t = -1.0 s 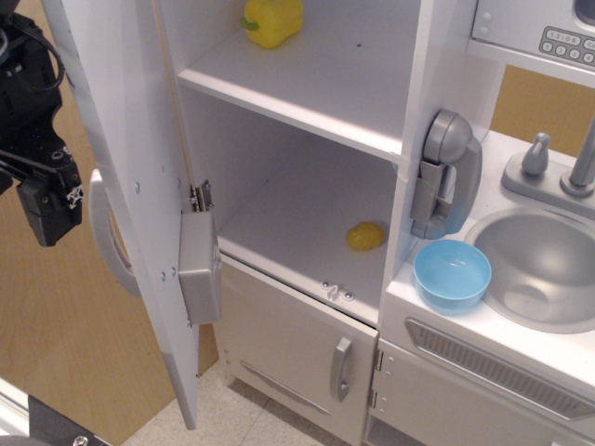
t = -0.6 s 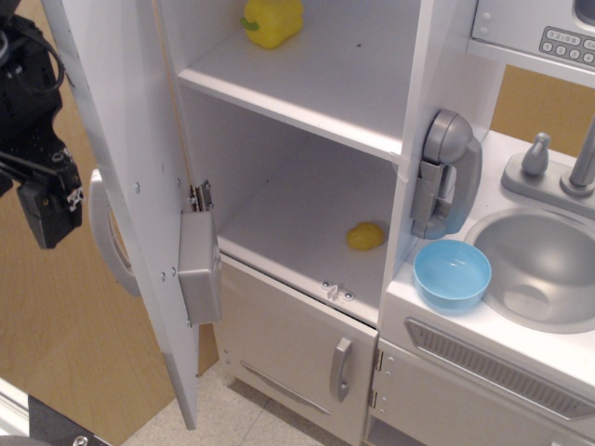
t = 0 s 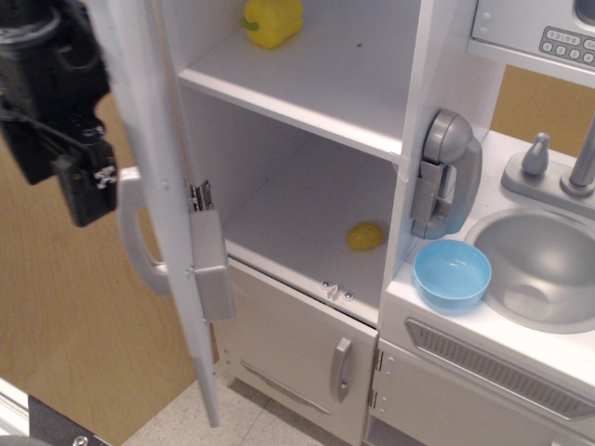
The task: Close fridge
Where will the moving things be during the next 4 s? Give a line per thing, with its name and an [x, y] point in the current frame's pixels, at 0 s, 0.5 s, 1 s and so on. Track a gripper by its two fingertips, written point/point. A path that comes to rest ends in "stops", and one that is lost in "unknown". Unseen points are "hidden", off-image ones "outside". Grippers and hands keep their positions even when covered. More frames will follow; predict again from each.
white fridge door: [162, 177] [205, 175] [246, 167] [267, 156] [281, 146] [287, 141] [293, 135] stops
black robot gripper: [33, 183]/[82, 225] [91, 171]/[144, 208] [144, 134]/[205, 162] [174, 105]/[235, 123] [195, 85]/[258, 97] [205, 78]/[268, 89] [215, 71]/[279, 81] [196, 113]/[258, 134] [184, 138]/[245, 165]

